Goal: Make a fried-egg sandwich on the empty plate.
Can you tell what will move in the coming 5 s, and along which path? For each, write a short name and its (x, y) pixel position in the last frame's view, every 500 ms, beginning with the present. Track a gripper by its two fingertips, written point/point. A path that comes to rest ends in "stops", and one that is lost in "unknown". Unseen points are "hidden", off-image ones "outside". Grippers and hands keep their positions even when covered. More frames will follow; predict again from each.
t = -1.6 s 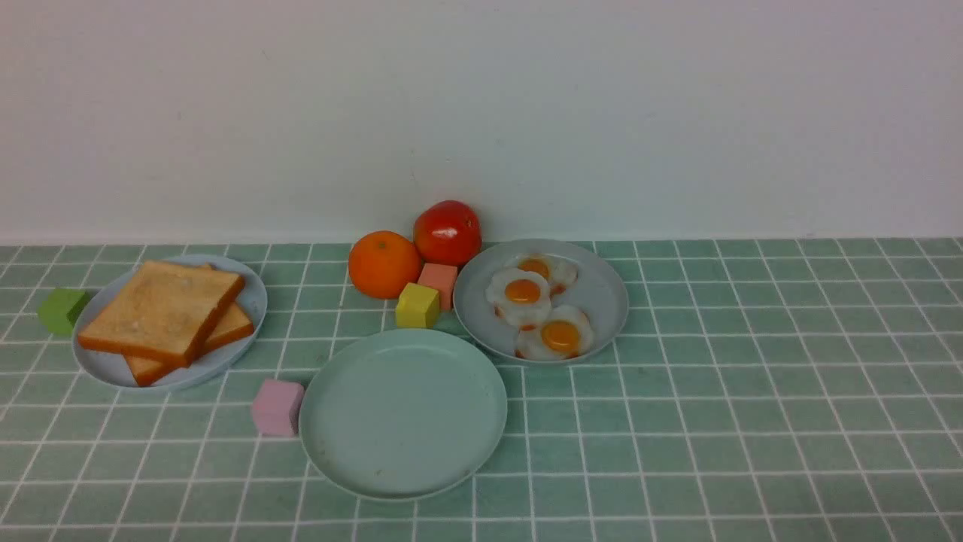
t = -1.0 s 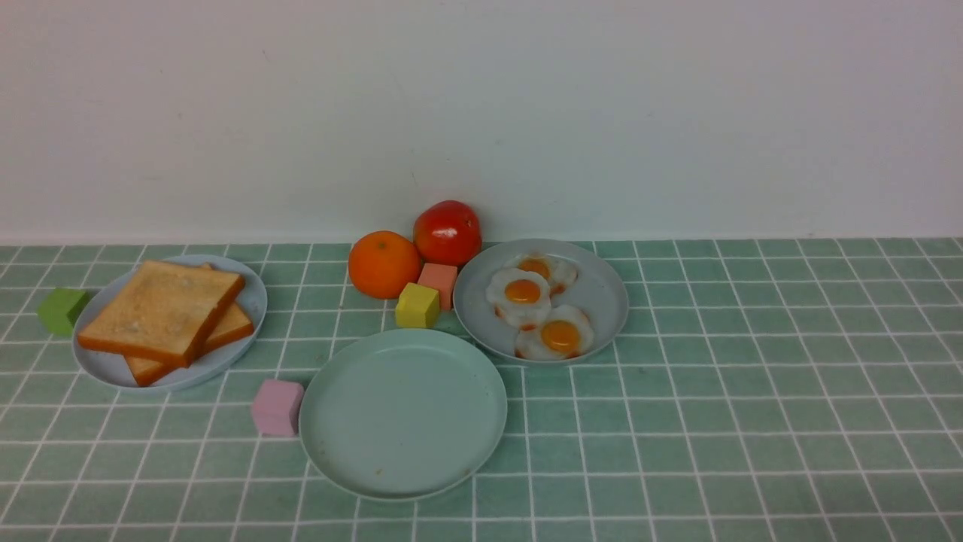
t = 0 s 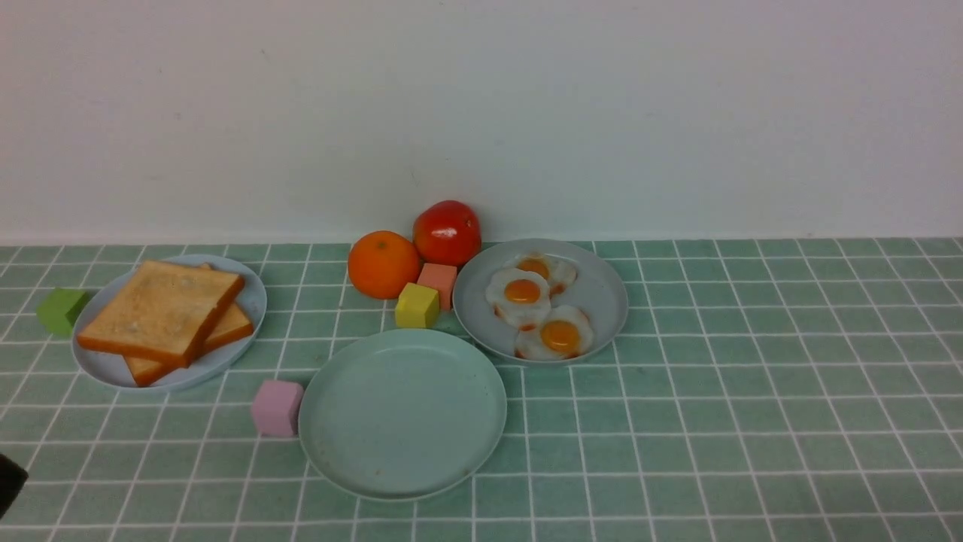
toast slice: (163, 312) (163, 312) (163, 312) (163, 312) (163, 312) (161, 314) (161, 315) (268, 341) (382, 385) (405, 403) (407, 412)
robot's left gripper: outside/(2, 473) (148, 463)/(148, 463) (224, 388)/(224, 388) (211, 280)/(215, 280) (171, 293)/(204, 299) (187, 293)/(220, 304) (200, 317)/(220, 324) (271, 276)/(275, 278) (433, 393)/(437, 397) (420, 383)/(450, 415) (339, 270)/(340, 270)
robot's right gripper: outside outside outside outside outside outside outside outside outside (951, 477)/outside (709, 351)/(754, 353)

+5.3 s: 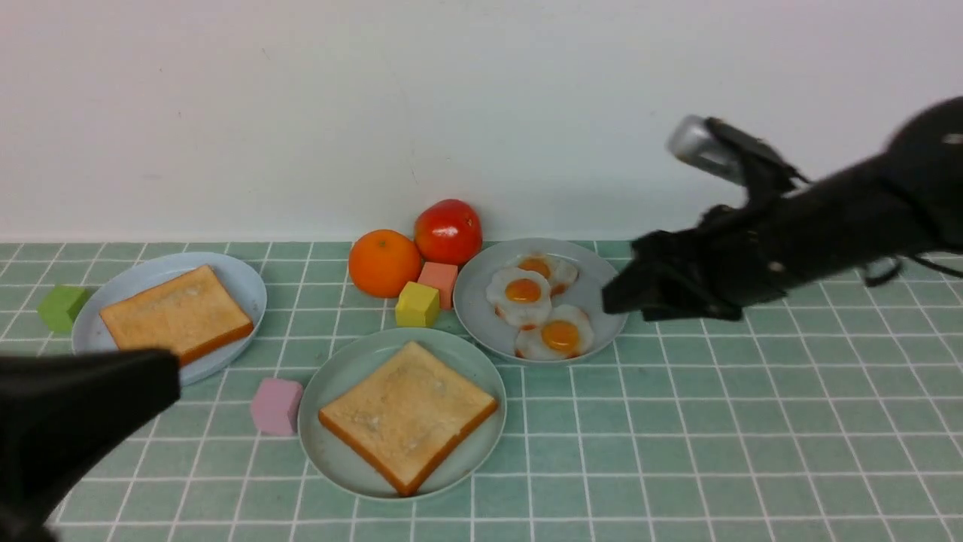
fried egg: (519, 297) (519, 297) (519, 297) (516, 297) (512, 298) (506, 297) (477, 314) (431, 344) (412, 383) (413, 401) (412, 405)
robot's left gripper: (175, 371)/(175, 371) (141, 367)/(141, 367) (142, 364)/(142, 364) (143, 365)/(143, 365) (144, 367)/(145, 367) (145, 368)/(146, 369) (138, 406)/(141, 407) (115, 399)/(118, 401) (119, 353)/(123, 356) (119, 354)/(124, 358) (276, 438)/(276, 438)
robot's right gripper: (605, 303)/(640, 311) (537, 279)/(567, 288) (529, 282)/(557, 292) (523, 279)/(551, 290) (520, 288)/(545, 299) (530, 297)/(535, 299) (540, 241)/(545, 243) (484, 305)/(489, 305) (440, 372)/(447, 372) (425, 377)/(463, 378) (637, 248)/(638, 248)

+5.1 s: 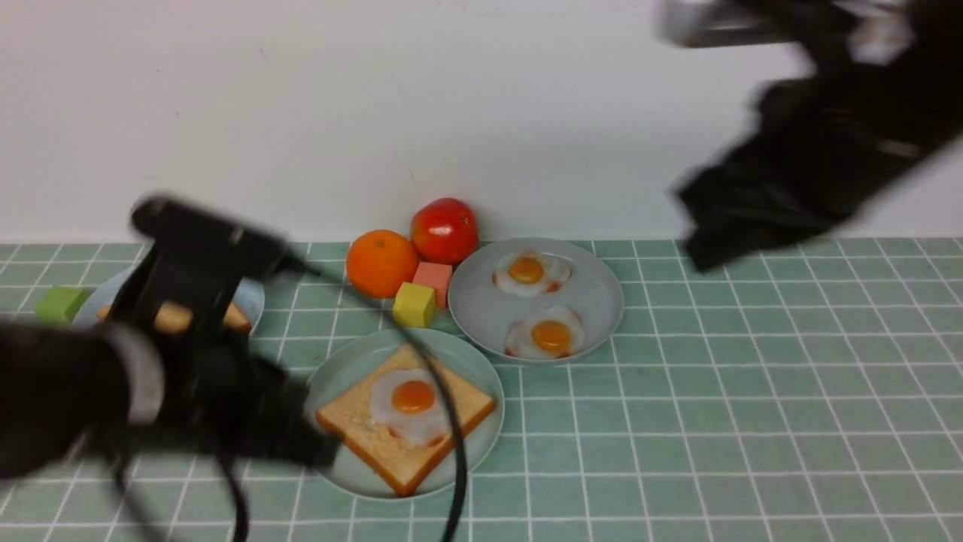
toast slice: (174, 322) (174, 322) (174, 322) (174, 322) (189, 308) (283, 284) (408, 398) stops
robot's left gripper: (290, 393)/(290, 393) (208, 319)/(208, 319) (145, 336)/(171, 353) (144, 349)/(173, 374) (144, 350)/(152, 358) (303, 339)/(307, 342) (399, 440)/(403, 444) (403, 435)/(416, 446) (402, 418)/(439, 444) (281, 315)/(281, 315) (149, 456)/(149, 456)
robot's right gripper: (704, 257)/(705, 256) outside outside outside outside outside outside outside outside outside outside

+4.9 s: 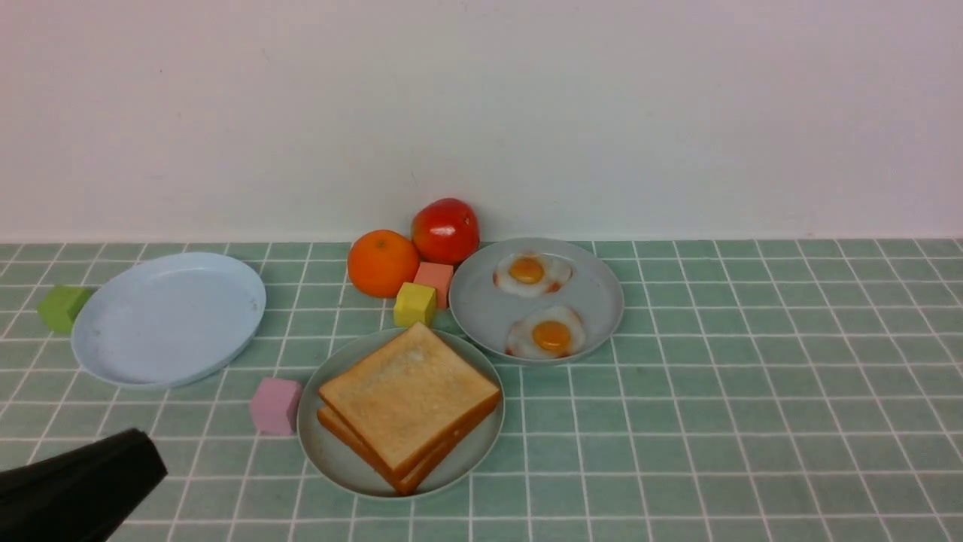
robot's left gripper: (151, 453)/(151, 453) (151, 461)/(151, 461) (152, 467)/(153, 467) (152, 468)/(154, 470) (152, 468)/(154, 470) (151, 467)/(155, 471) (147, 462)/(151, 466) outside outside stops

